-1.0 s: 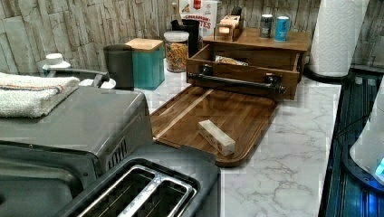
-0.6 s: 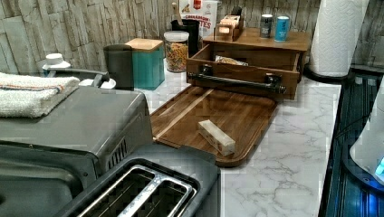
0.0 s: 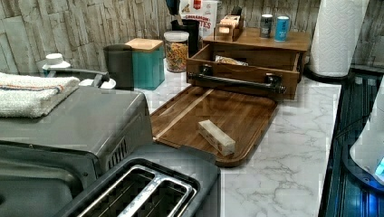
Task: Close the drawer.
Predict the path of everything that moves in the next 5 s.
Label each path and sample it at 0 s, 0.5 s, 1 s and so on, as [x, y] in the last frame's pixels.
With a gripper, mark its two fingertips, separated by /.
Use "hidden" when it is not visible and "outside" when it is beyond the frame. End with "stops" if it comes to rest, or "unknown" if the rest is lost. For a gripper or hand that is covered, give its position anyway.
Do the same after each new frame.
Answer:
wooden drawer with metal handle: [246, 70] [246, 70] [246, 70] [246, 70] [246, 69] [247, 68] [250, 62] [253, 56] [255, 53] stops
robot gripper: [173, 14]/[176, 13] [177, 40]/[180, 39] [190, 64]/[193, 62] [203, 87]/[206, 86] [215, 99]/[218, 97] [226, 93]/[228, 92] [232, 86]/[234, 84] [236, 77]/[238, 75] [239, 73]/[241, 71] stops

